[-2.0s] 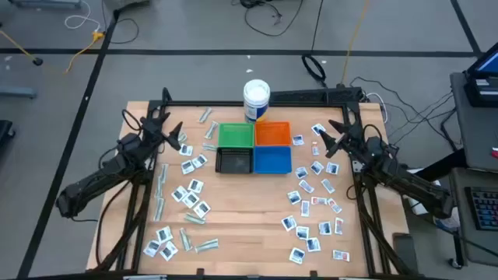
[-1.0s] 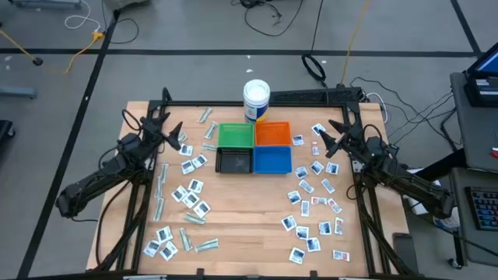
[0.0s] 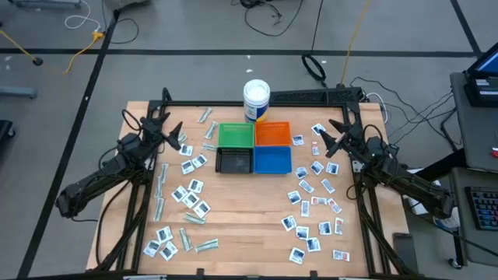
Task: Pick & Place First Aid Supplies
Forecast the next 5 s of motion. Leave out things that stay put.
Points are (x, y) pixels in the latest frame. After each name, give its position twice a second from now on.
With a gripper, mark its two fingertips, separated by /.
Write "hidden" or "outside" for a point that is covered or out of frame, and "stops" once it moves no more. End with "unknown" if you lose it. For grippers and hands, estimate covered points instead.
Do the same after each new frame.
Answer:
robot's right gripper: (319, 130)/(328, 122) (320, 130)/(329, 122) (320, 130)/(329, 122) (323, 125)/(332, 117) (323, 130)/(334, 123) (328, 138)/(342, 133) (321, 141)/(336, 136) (320, 130)/(333, 123) (318, 115)/(332, 111) (318, 113)/(332, 111) (315, 122)/(328, 122)

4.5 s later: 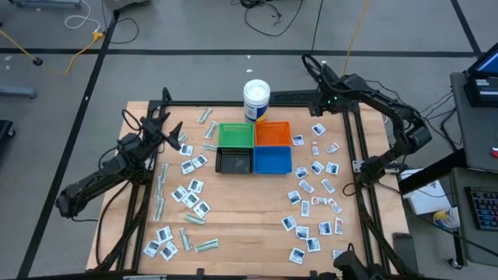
robot's right gripper: (318, 113)/(332, 111) (315, 122)/(328, 122) (316, 128)/(327, 127) (319, 128)/(322, 128) (321, 121)/(321, 121) (334, 115)/(334, 115) (322, 126)/(322, 126) (309, 150)/(309, 149) (302, 158)/(302, 158) (286, 152)/(286, 152) (273, 154)/(273, 154)

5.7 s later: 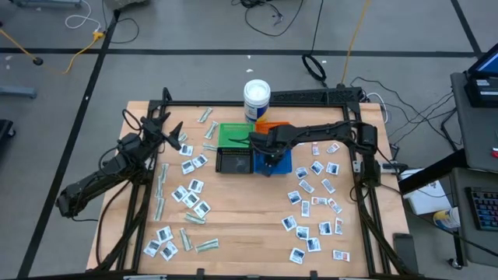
robot's right gripper: (270, 160)/(270, 159) (272, 159)/(276, 152) (284, 141)/(289, 136) (295, 125)/(301, 121) (300, 125)/(307, 123) (298, 138)/(304, 136) (298, 138)/(300, 138) (300, 136)/(301, 136) (310, 134)/(310, 134) (300, 141)/(300, 141) (290, 159)/(290, 159)

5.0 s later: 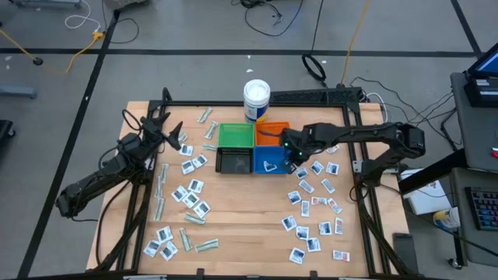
robot's right gripper: (290, 159)/(290, 159) (276, 155)/(276, 155) (273, 158)/(273, 158) (272, 160)/(275, 155) (277, 157)/(284, 153) (288, 155)/(295, 153) (310, 156)/(318, 156) (326, 160)/(334, 159) (330, 163)/(337, 161) (326, 166)/(333, 165) (327, 167)/(328, 167)

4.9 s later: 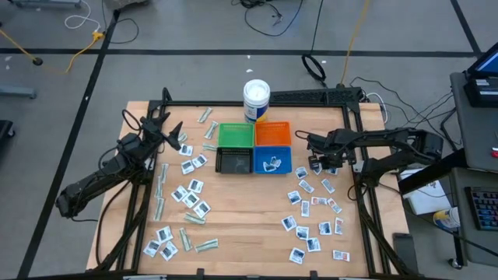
square blue-and-white packet: (331, 168) (332, 169) (333, 170) (334, 170) hidden hidden hidden hidden (283, 152) (272, 159) (270, 160)
robot's right gripper: (327, 167)/(329, 167) (327, 168)/(328, 168) (328, 167)/(334, 166) (331, 169)/(335, 165) (330, 172)/(333, 168) (332, 171)/(332, 170) (330, 163)/(330, 163) (308, 153)/(308, 153) (284, 150)/(284, 150) (273, 156)/(273, 156) (273, 159)/(274, 159)

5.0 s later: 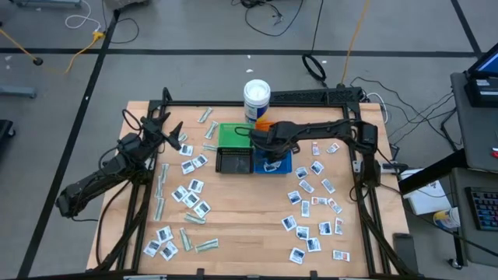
robot's right gripper: (273, 159)/(273, 159) (269, 160)/(277, 157) (269, 155)/(276, 153) (282, 154)/(289, 152) (305, 161)/(312, 159) (311, 165)/(318, 163) (310, 169)/(317, 167) (313, 169)/(314, 169) (310, 167)/(311, 167) (315, 164)/(315, 164) (307, 159)/(307, 159)

